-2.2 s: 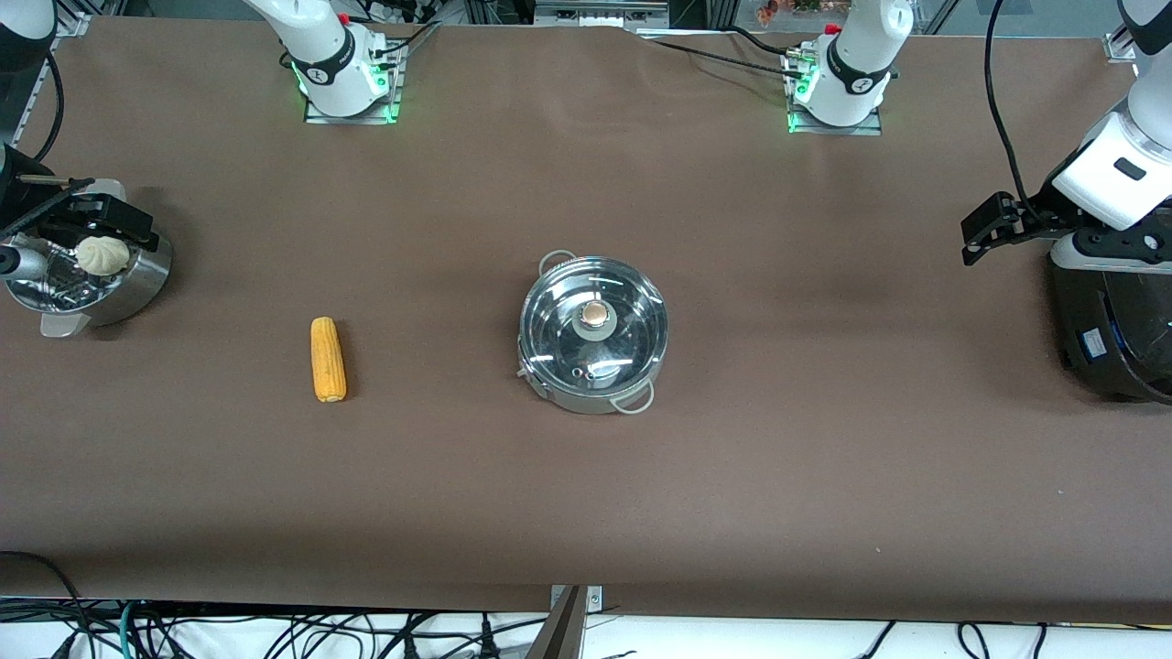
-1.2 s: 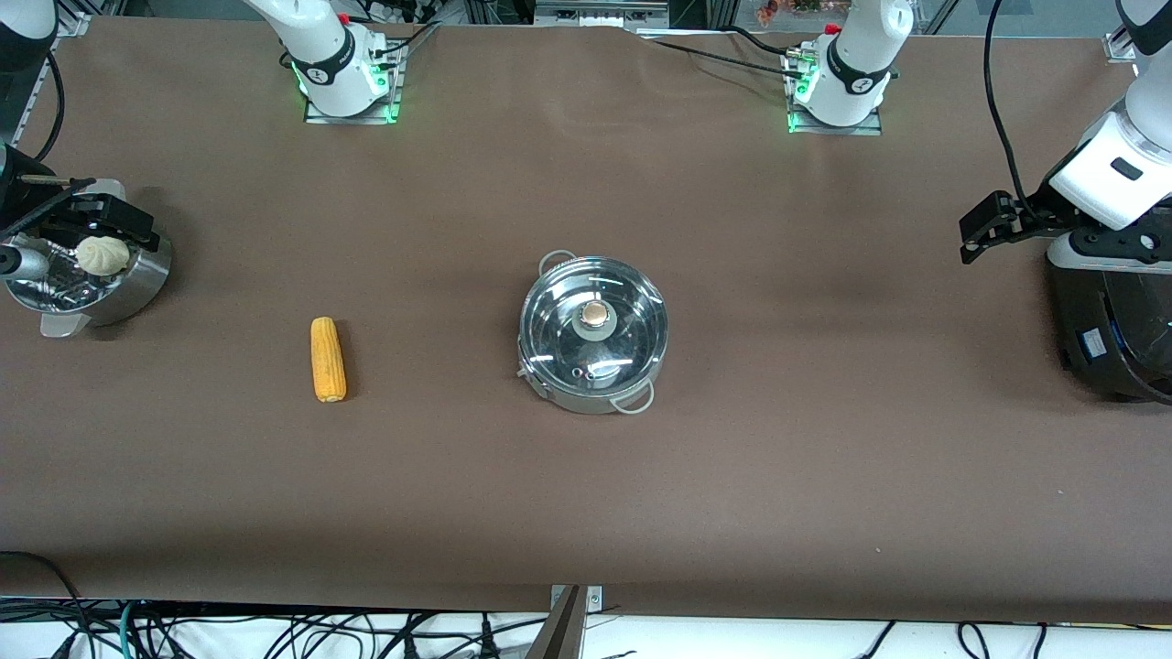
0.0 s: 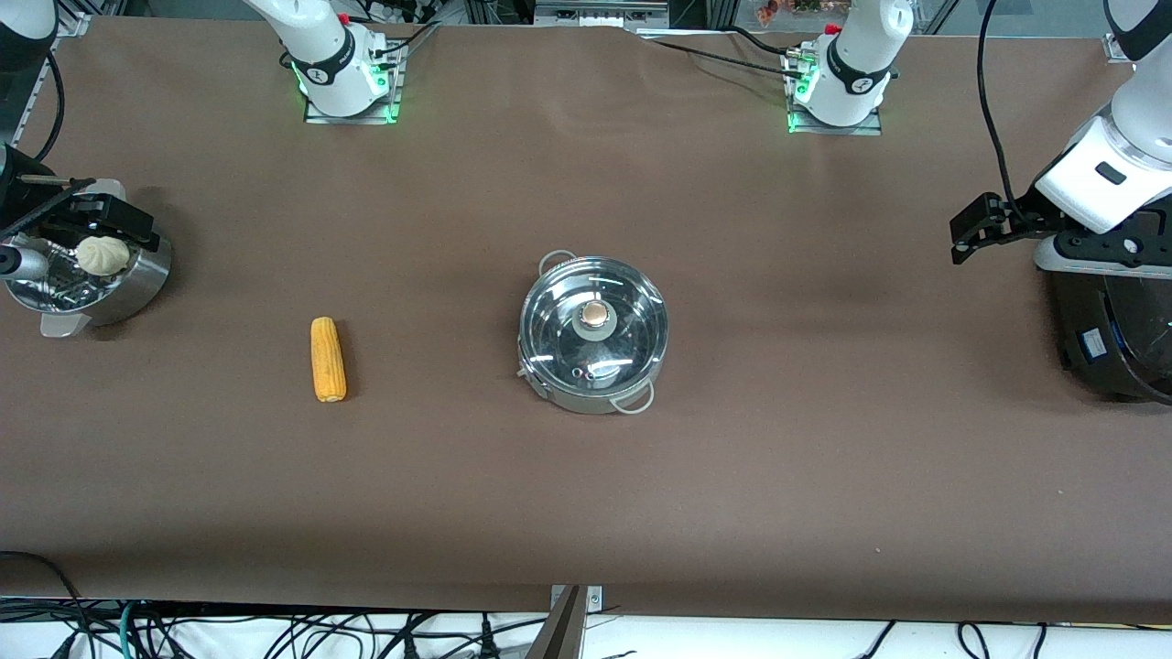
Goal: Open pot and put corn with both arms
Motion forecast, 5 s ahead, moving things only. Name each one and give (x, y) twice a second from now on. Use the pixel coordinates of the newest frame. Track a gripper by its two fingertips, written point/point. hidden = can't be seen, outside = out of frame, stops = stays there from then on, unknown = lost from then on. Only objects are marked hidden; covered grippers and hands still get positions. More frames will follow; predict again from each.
glass pot lid with knob: (593, 324) (593, 324) (593, 324) (593, 324) (593, 324) (593, 324) (593, 324) (593, 324) (594, 323) (620, 304) (710, 310)
robot's left gripper: (956, 257)/(1034, 263) (862, 252)/(935, 269) (689, 278)/(754, 291) (572, 304)/(632, 310) (576, 315)/(633, 322) (575, 318)/(631, 325) (571, 314)/(624, 321) (580, 318)/(610, 322) (578, 317)/(607, 322) (590, 288)/(622, 292) (711, 288)/(748, 292)
robot's right gripper: (79, 242)/(153, 245) (79, 242)/(153, 245) (70, 242)/(144, 245) (77, 247)/(151, 250) (123, 276)/(190, 279) (177, 329)/(235, 331) (255, 386)/(309, 383) (269, 401)/(322, 394) (292, 396)/(342, 389) (298, 390)/(347, 381) (302, 385)/(350, 376)

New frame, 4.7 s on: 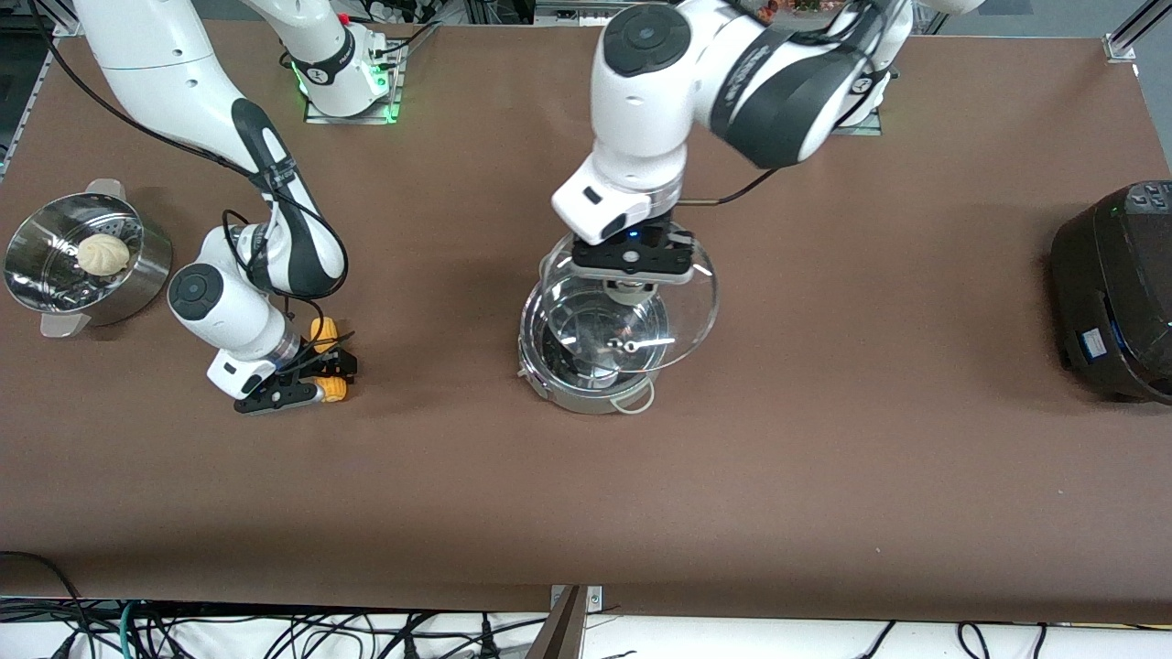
yellow corn cob: (328, 359) (328, 359) (328, 359) (324, 341) (355, 308) (430, 281) (508, 272) (556, 291) (572, 309) (587, 327) (593, 341)
glass pot lid with knob: (630, 297) (756, 317) (881, 338) (878, 351) (863, 358) stops
robot's left gripper: (616, 280)/(651, 283) (781, 298)/(819, 305) (894, 329)/(930, 340) (879, 353)/(906, 365) (860, 352)/(885, 363) (859, 351)/(899, 368) (895, 310)/(952, 334) (928, 257)/(998, 275) (989, 232)/(1072, 244) (986, 233)/(1068, 241) (969, 243)/(1047, 250)
robot's right gripper: (300, 389)/(348, 379) (303, 383)/(350, 374) (318, 380)/(343, 375) (319, 375)/(342, 369) (330, 330)/(355, 325) (415, 302)/(442, 301) (498, 291)/(525, 295) (545, 308)/(571, 314) (571, 327)/(596, 334) (576, 342)/(594, 346) (560, 337)/(607, 348)

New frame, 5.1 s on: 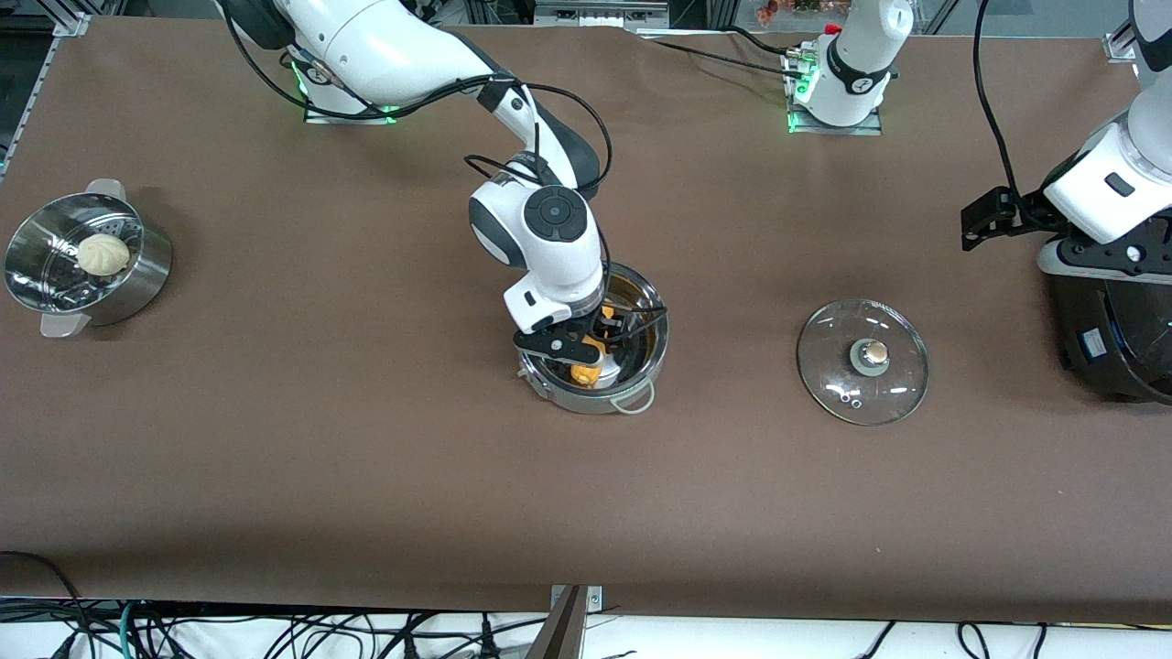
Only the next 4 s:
robot's right gripper: (559, 337)/(607, 348) (537, 336)/(590, 346) (420, 339)/(484, 347) (256, 350)/(324, 362) (130, 333)/(196, 344) (100, 309)/(170, 315) (49, 289)/(125, 291) (31, 249)/(107, 253) (41, 239)/(116, 243)

